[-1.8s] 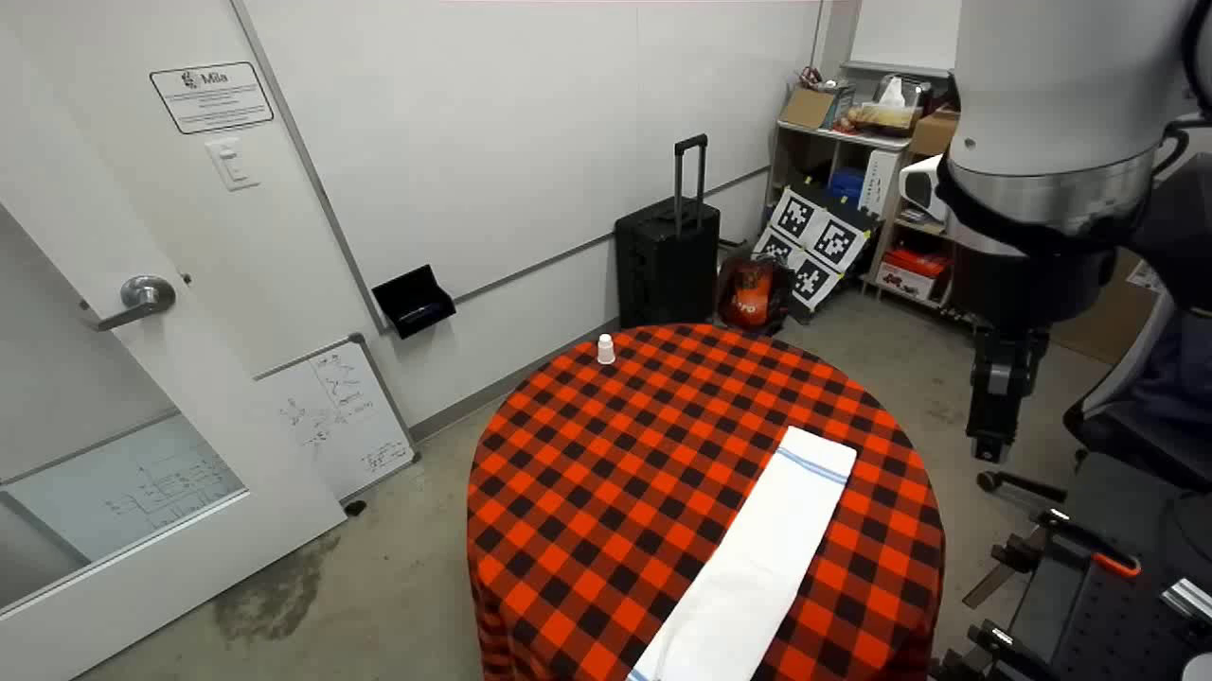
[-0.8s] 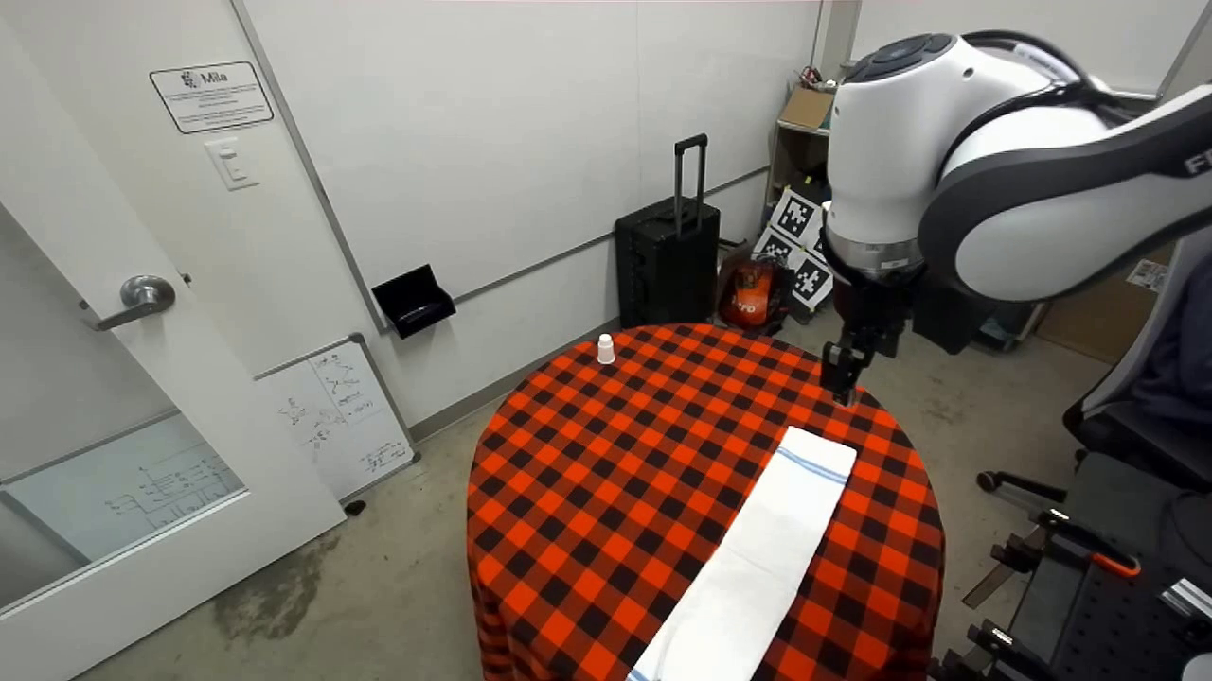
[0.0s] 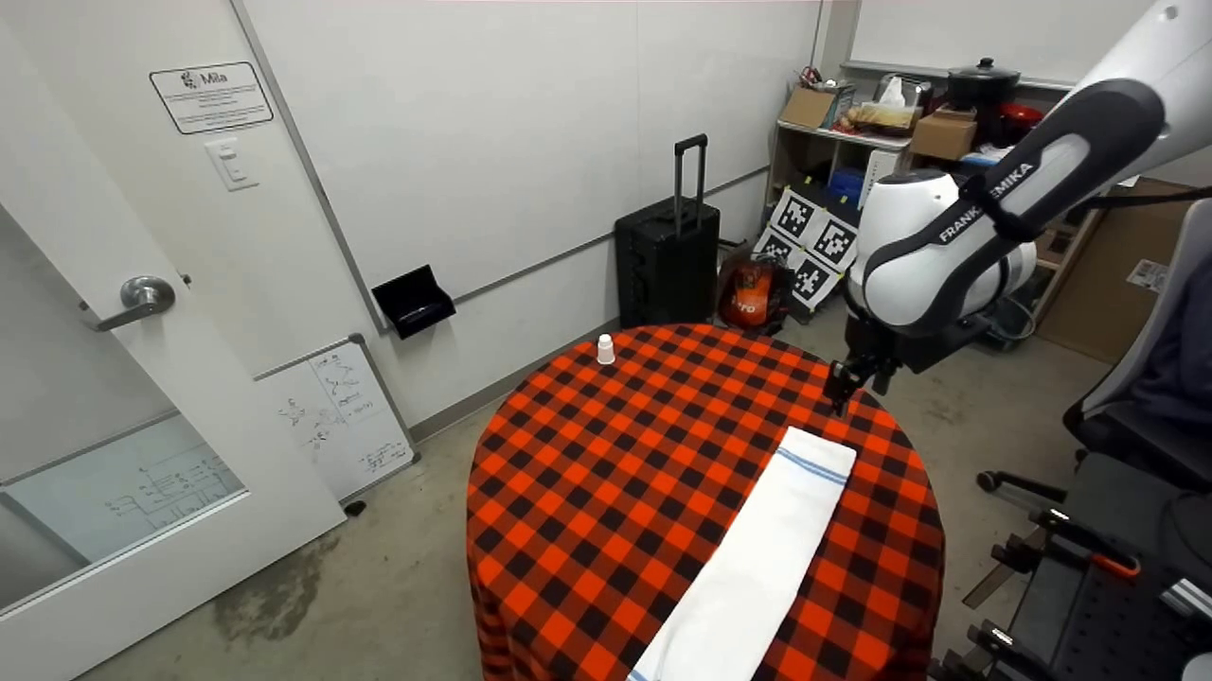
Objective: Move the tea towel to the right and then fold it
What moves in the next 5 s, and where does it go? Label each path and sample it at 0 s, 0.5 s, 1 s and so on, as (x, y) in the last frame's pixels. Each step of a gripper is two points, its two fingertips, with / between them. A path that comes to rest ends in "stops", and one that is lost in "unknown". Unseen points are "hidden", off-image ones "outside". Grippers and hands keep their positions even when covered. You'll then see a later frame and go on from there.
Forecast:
white tea towel with blue stripes: (752, 566) (752, 566) (752, 566) (752, 566) (752, 566) (752, 566) (752, 566) (752, 566) (751, 565) (747, 553) (748, 524)
gripper: (877, 391)/(839, 414) (875, 404)/(839, 424) (863, 413)/(828, 430) (847, 422)/(815, 438) (850, 425)/(818, 439) (853, 440)/(821, 454) (854, 447)/(823, 461) (845, 455)/(828, 463) (834, 457)/(832, 458) (815, 428)/(813, 430) (791, 366)/(789, 368)

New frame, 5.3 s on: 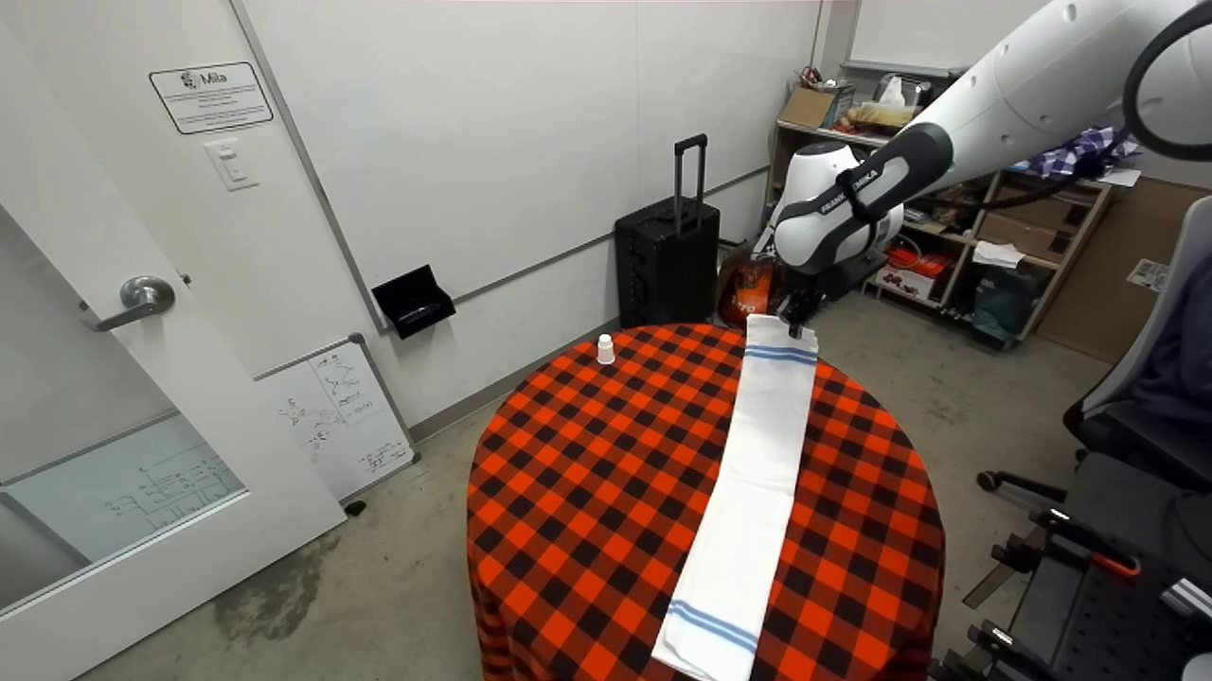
white tea towel with blue stripes: (750, 507) (788, 415) (824, 335) (814, 349) (803, 372) (789, 394) (780, 411) (774, 425) (769, 433) (768, 443) (767, 454)
gripper: (799, 334)/(797, 335) (841, 257)/(838, 258) (873, 193)/(871, 195) (849, 221)/(847, 223) (826, 263)/(824, 265) (798, 309)/(796, 311) (782, 357)/(780, 359) (773, 394)/(772, 396) (768, 401)/(767, 403) (770, 419)/(769, 421) (774, 431)/(772, 433)

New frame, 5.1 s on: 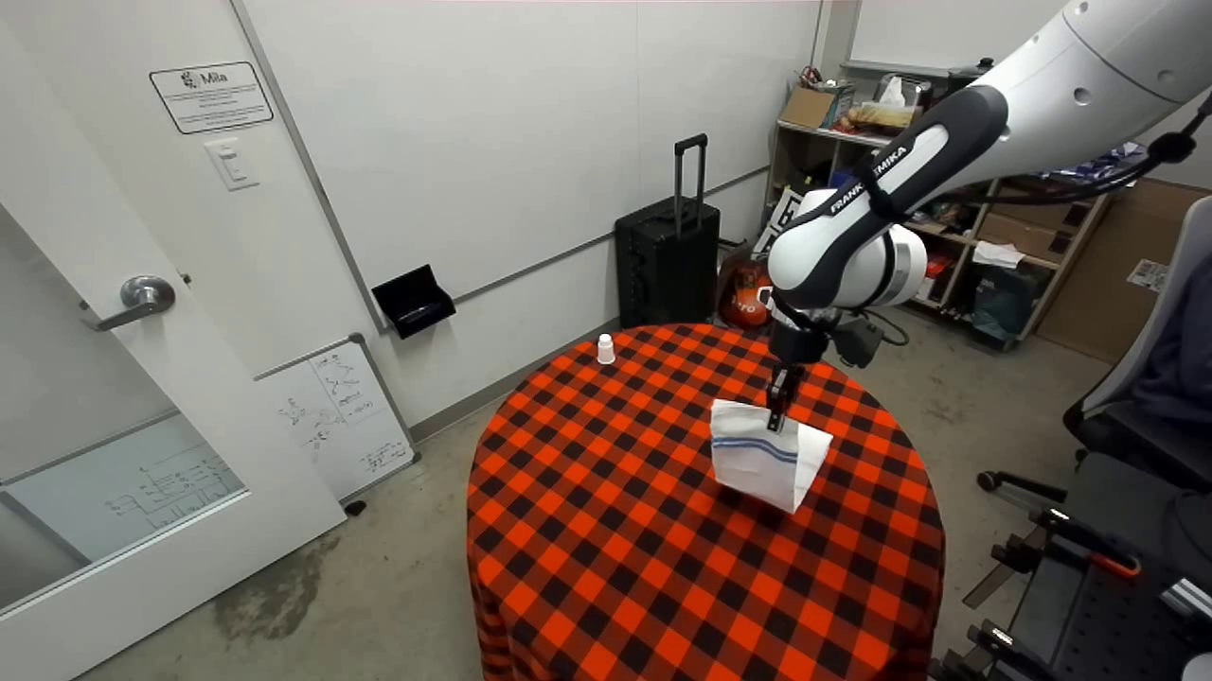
white tea towel with blue stripes: (767, 456) (775, 437) (786, 424) (790, 424) (786, 426) (786, 432) (786, 439) (780, 452) (779, 457) (782, 459) (781, 466)
gripper: (775, 429)/(774, 431) (795, 394)/(794, 395) (817, 372)/(815, 374) (819, 372)/(817, 374) (807, 369)/(805, 371) (817, 386)/(815, 388) (810, 391)/(808, 392) (771, 432)/(769, 434) (773, 463)/(772, 465) (791, 476)/(790, 478) (793, 473)/(787, 490)

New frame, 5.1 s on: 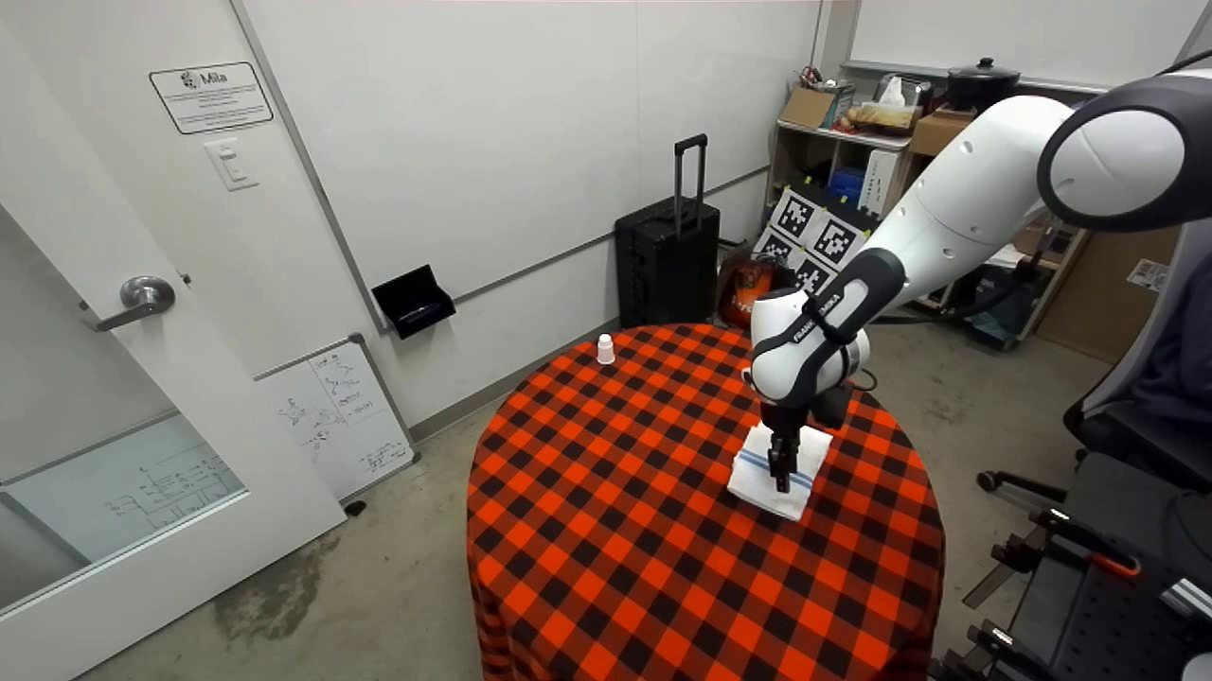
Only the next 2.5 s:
gripper: (792, 471)/(785, 490) (785, 445)/(771, 471) (800, 433)/(779, 460) (826, 426)/(790, 453) (874, 411)/(832, 440) (913, 411)/(863, 436)

